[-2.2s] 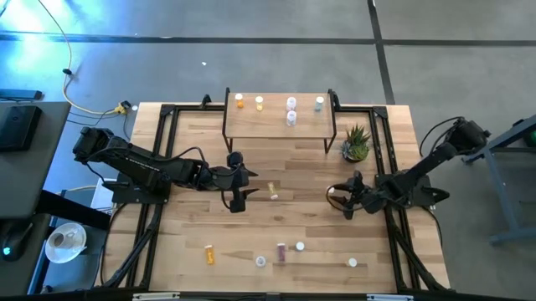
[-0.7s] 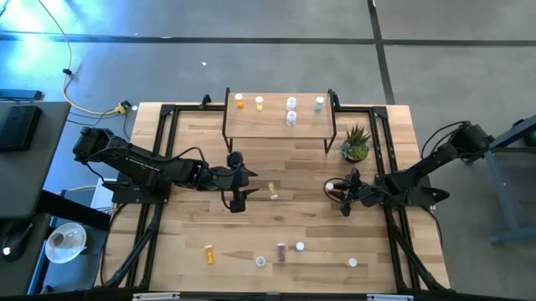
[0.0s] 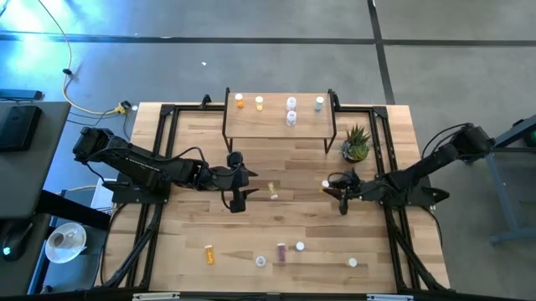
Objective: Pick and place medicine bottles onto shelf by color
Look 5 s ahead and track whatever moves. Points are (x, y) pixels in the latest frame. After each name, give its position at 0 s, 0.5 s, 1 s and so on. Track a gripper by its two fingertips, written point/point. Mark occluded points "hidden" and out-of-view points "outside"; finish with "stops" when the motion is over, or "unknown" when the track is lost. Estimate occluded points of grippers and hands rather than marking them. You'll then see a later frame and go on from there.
orange medicine bottle: (324, 186) (308, 187) (292, 187) (276, 186) (267, 183) (265, 181) (265, 181) (265, 181) (266, 180) (264, 171) (253, 148)
robot's left gripper: (258, 176)/(259, 189) (261, 175)/(261, 188) (266, 174)/(266, 187) (266, 174)/(266, 186) (267, 174)/(266, 187) (266, 172)/(266, 184) (267, 174)/(266, 181) (267, 174)/(266, 181) (266, 175)/(266, 181) (265, 168)/(266, 174) (252, 138)/(254, 143)
robot's right gripper: (322, 189)/(323, 185) (311, 185)/(312, 180) (292, 188)/(293, 183) (276, 189)/(277, 185) (267, 185)/(268, 181) (265, 184)/(266, 179) (265, 184)/(266, 179) (265, 184)/(266, 179) (266, 186)/(267, 178) (276, 180)/(277, 171) (291, 166)/(292, 156)

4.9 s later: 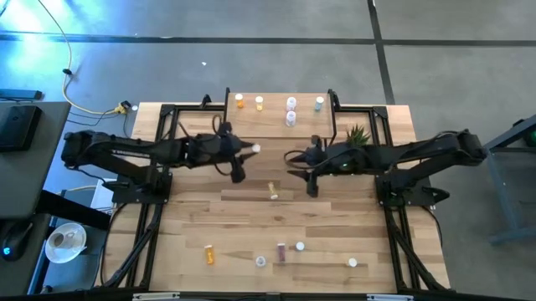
orange medicine bottle: (255, 152) (246, 130) (239, 116) stops
robot's left gripper: (256, 145)/(258, 151) (241, 116)/(245, 121) (239, 111)/(243, 115) (236, 111)/(240, 115) (237, 110)/(241, 114) (237, 111)/(241, 115) (235, 111)/(242, 117) (233, 106)/(240, 112) (235, 113)/(240, 121) (241, 149)/(243, 158) (240, 159)/(242, 169)
robot's right gripper: (287, 170)/(288, 161) (314, 149)/(316, 139) (327, 146)/(329, 136) (327, 143)/(329, 134) (327, 143)/(329, 134) (327, 143)/(329, 134) (327, 143)/(329, 134) (327, 143)/(329, 134) (324, 162)/(325, 153) (313, 191)/(312, 179) (309, 224)/(306, 212)

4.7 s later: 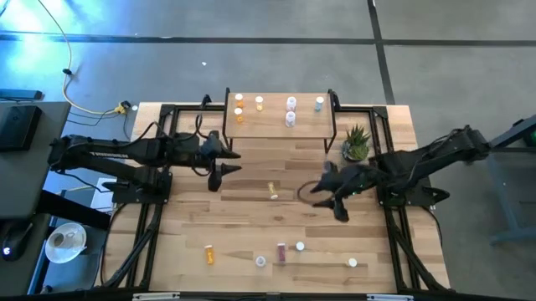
blue medicine bottle: (299, 247) (299, 247) (299, 247) (299, 247) hidden hidden hidden hidden (319, 115) (327, 112) (320, 114)
robot's right gripper: (312, 206)/(310, 194) (307, 233)/(304, 220) (302, 247)/(298, 235) (300, 251)/(297, 239) (299, 254)/(295, 242) (298, 251)/(296, 245) (293, 238)/(292, 232) (294, 179)/(296, 172) (318, 118)/(323, 112) (322, 109)/(327, 105) (316, 112)/(320, 109)

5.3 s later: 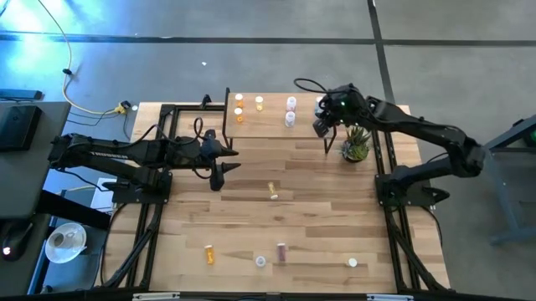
robot's left gripper: (239, 154)/(241, 164) (239, 154)/(241, 164) (239, 154)/(241, 164) (239, 154)/(241, 164) (237, 156)/(239, 165) (235, 158)/(237, 168) (248, 166)/(247, 177) (262, 172)/(260, 182) (273, 176)/(270, 185) (272, 184)/(268, 193) (274, 185)/(269, 193)
robot's right gripper: (315, 114)/(319, 111) (313, 118)/(317, 114) (313, 118)/(318, 114) (312, 117)/(318, 112) (315, 110)/(320, 104) (314, 133)/(319, 126) (317, 141)/(322, 133) (326, 138)/(331, 131) stops

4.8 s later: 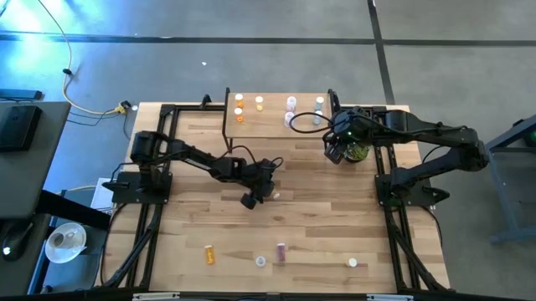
yellow medicine bottle: (273, 191) (273, 190) (275, 189) (284, 193) (282, 187) (268, 171) (253, 161) (253, 158) stops
robot's left gripper: (274, 185)/(269, 193) (272, 186)/(269, 193) (272, 187)/(271, 191) (282, 192)/(280, 196) (289, 193)/(287, 198) (266, 170)/(265, 176) (254, 158)/(254, 163) stops
robot's right gripper: (326, 138)/(331, 130) (326, 138)/(331, 131) (325, 140)/(330, 133) (317, 153)/(320, 145) (307, 156)/(308, 147) (293, 156)/(292, 146) (270, 158)/(269, 148) (264, 155)/(264, 144) (255, 159)/(254, 145) (252, 160)/(252, 147) (252, 159)/(252, 149)

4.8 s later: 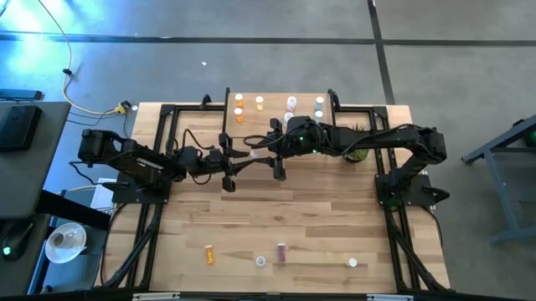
yellow medicine bottle: (254, 157) (254, 154) (254, 151) (258, 129) (265, 94) (266, 88) (263, 101) (260, 111) stops
robot's left gripper: (253, 155)/(254, 160) (253, 155)/(254, 160) (253, 154)/(254, 162) (248, 141)/(251, 152) (233, 119)/(238, 129) (242, 119)/(246, 129) stops
robot's right gripper: (252, 160)/(252, 149) (252, 158)/(252, 151) (253, 157)/(252, 151) (255, 132)/(256, 126) (264, 94)/(266, 88) (266, 88)/(269, 82) (257, 107)/(259, 102) (257, 114)/(258, 109) stops

